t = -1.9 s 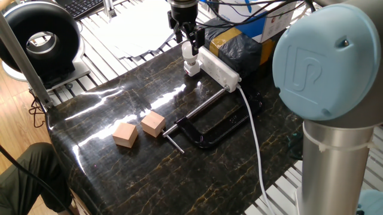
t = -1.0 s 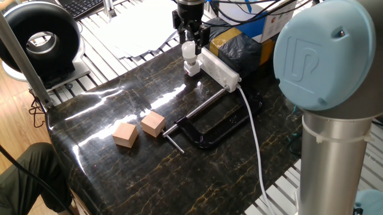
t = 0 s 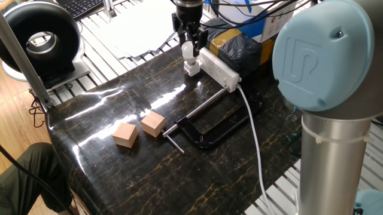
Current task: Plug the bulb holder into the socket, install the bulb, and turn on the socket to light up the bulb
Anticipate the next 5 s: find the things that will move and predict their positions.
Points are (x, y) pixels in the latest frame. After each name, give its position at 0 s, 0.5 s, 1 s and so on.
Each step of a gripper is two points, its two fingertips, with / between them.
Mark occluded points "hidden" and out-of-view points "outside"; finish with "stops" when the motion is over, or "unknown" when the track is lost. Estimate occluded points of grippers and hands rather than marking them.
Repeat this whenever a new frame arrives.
gripper: (194, 56)/(182, 47) (193, 55)/(184, 48) (193, 54)/(186, 49) (191, 53)/(188, 50) (191, 52)/(189, 51) (191, 52)/(191, 52) (189, 53)/(189, 53) (188, 54)/(188, 54) (187, 55)/(187, 55) (184, 56)/(189, 47) (184, 56)/(190, 43)

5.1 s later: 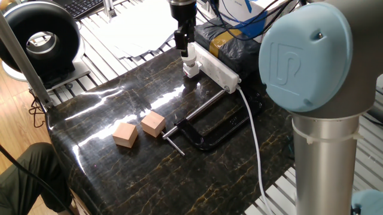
white light bulb: (188, 54) (188, 54) (188, 54) (188, 54) (188, 54) (188, 54) (188, 54) (190, 52) (192, 51) (195, 50) (192, 51)
gripper: (184, 55)/(190, 42) (180, 51)/(183, 38) (170, 53)/(170, 53) (164, 62)/(164, 62) (170, 69)/(170, 69) (178, 75)/(178, 74) (183, 74)/(183, 74) (187, 71)/(187, 71) (192, 67)/(192, 66) (193, 65)/(193, 64) (185, 69)/(185, 69)

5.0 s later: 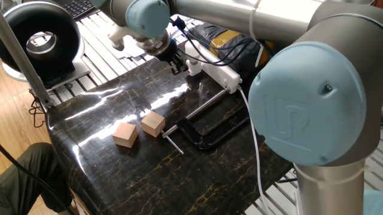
gripper: (185, 69)/(185, 69) (179, 69)/(179, 69) (172, 54)/(172, 54) (175, 41)/(173, 37) (183, 37)/(176, 28) (188, 41)/(179, 30) (194, 43)/(181, 31) (196, 47)/(181, 35) (198, 52)/(183, 41) stops

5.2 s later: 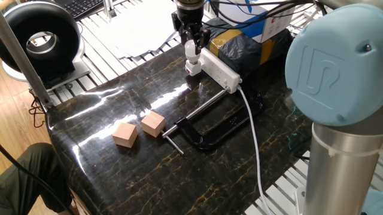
gripper: (196, 53)/(184, 44) (194, 52)/(187, 47) (194, 52)/(190, 49) (193, 52)/(191, 50) (198, 52)/(198, 51) (197, 53)/(197, 53) (192, 52)/(192, 52) (190, 53)/(189, 51) (186, 55)/(186, 49) (186, 56)/(183, 42) (186, 54)/(181, 40)

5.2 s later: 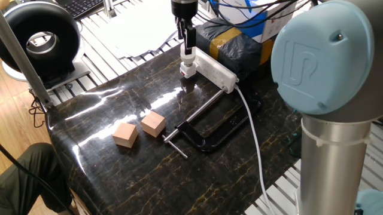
gripper: (186, 54)/(180, 41) (187, 55)/(180, 43) (188, 54)/(182, 45) (187, 53)/(182, 47) (185, 54)/(184, 50) (184, 54)/(184, 51) (182, 55)/(183, 49) (180, 56)/(184, 45) (181, 56)/(184, 43) (183, 55)/(182, 41) (185, 57)/(179, 43)

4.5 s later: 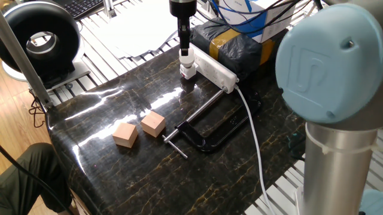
gripper: (183, 55)/(182, 41) (184, 57)/(179, 43) (188, 57)/(179, 44) (189, 58)/(180, 46) (187, 57)/(181, 48) (185, 58)/(182, 52) (186, 59)/(184, 54) (188, 60)/(187, 57) (185, 59)/(185, 56) (181, 60)/(182, 57) (180, 59)/(182, 56)

